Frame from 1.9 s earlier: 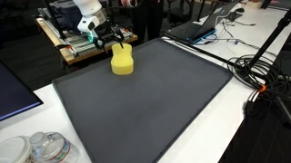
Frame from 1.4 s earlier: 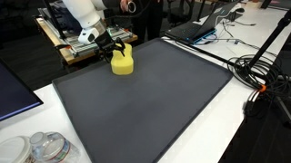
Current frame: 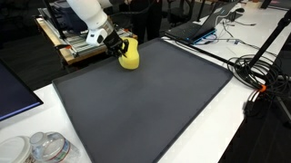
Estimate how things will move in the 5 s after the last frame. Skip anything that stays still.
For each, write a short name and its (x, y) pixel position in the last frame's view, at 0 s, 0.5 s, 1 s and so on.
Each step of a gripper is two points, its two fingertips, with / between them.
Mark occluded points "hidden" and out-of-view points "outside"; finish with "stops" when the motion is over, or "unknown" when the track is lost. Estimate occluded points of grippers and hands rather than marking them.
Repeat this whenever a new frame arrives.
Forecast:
yellow sponge: (129, 53) (136, 36) (147, 13) hidden hidden hidden hidden (113, 98) stops
gripper: (125, 59)/(126, 58) (132, 40)/(133, 39) (141, 13)/(143, 12) outside outside outside outside outside outside (135, 17)/(161, 17) (136, 33)/(158, 37)

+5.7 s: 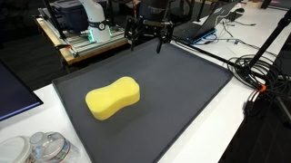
gripper: (133, 50)/(157, 52) (108, 58)/(138, 58) (92, 64)/(124, 60) (92, 66)/(125, 63) (90, 82)/(121, 76) (77, 94)/(104, 87) (70, 99)/(96, 91) (70, 107)/(96, 98) (69, 101)/(96, 92) (75, 85)/(99, 78) (74, 79)/(96, 70)

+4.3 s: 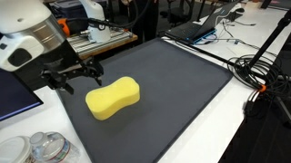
gripper: (74, 92)/(99, 85) (75, 81)/(98, 73) (70, 78)/(92, 68) (70, 76)/(90, 68) (87, 67)/(106, 62) (100, 57)/(119, 55) (117, 43)/(134, 43) (131, 33)/(147, 33) (137, 30)/(153, 29) (138, 37)/(154, 31) (124, 33)/(141, 23)

